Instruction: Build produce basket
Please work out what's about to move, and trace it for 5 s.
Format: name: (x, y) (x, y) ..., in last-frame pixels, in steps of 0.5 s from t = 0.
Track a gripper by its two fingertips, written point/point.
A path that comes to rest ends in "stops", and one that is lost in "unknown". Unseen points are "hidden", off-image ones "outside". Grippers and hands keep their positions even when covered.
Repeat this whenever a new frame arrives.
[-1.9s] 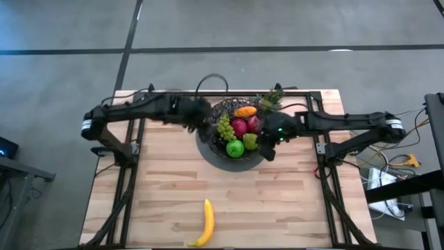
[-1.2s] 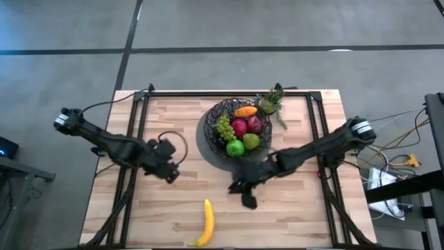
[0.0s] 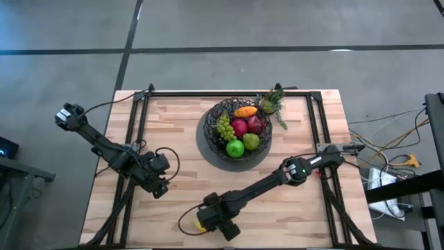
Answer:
yellow banana: (209, 224) (226, 191) (229, 166) (228, 142) (227, 142) (225, 145) (221, 146) stops
robot's left gripper: (166, 174)/(169, 182) (171, 171)/(174, 179) (182, 161)/(187, 168) (188, 142)/(194, 146) (190, 139)/(197, 143) (191, 139)/(196, 143) (191, 140)/(197, 144) (192, 139)/(198, 143) (195, 137)/(201, 141) (197, 133)/(202, 136) (204, 127)/(210, 129)
robot's right gripper: (221, 226)/(215, 218) (231, 203)/(229, 197) (237, 153)/(237, 147) (227, 149)/(228, 145) (226, 149)/(226, 143) (223, 149)/(225, 139) (235, 145)/(236, 140) (234, 151)/(234, 151) (238, 137)/(238, 137) (271, 133)/(271, 133) (280, 139)/(280, 139)

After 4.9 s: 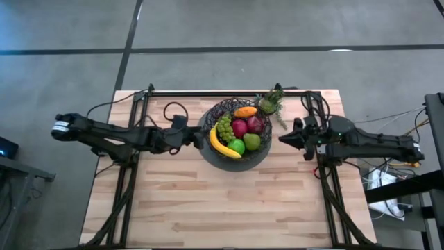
robot's left gripper: (201, 127)/(207, 129) (209, 126)/(215, 128) (209, 126)/(215, 127) (209, 126)/(215, 128) (209, 126)/(215, 129) (209, 126)/(215, 129) (209, 126)/(215, 128) (209, 126)/(215, 128) (208, 126)/(213, 130) (187, 131)/(187, 131) (177, 137)/(177, 137)
robot's right gripper: (279, 139)/(279, 139) (283, 142)/(282, 142) (282, 141)/(282, 141) (280, 144)/(280, 144) (279, 145)/(279, 145) (280, 146)/(280, 146) (281, 151)/(281, 151) (281, 155)/(281, 155) stops

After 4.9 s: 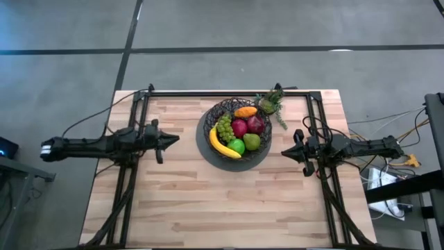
robot's left gripper: (179, 136)/(179, 137) (174, 143)/(174, 144) (176, 148)/(176, 148) (178, 147)/(178, 148) (179, 148)/(179, 149) stops
robot's right gripper: (281, 155)/(281, 155) (281, 155)/(281, 155) (281, 155)/(281, 155) (281, 155)/(281, 155) (281, 155)/(281, 155) (281, 155)/(281, 155) (288, 171)/(288, 171) (291, 174)/(291, 174) stops

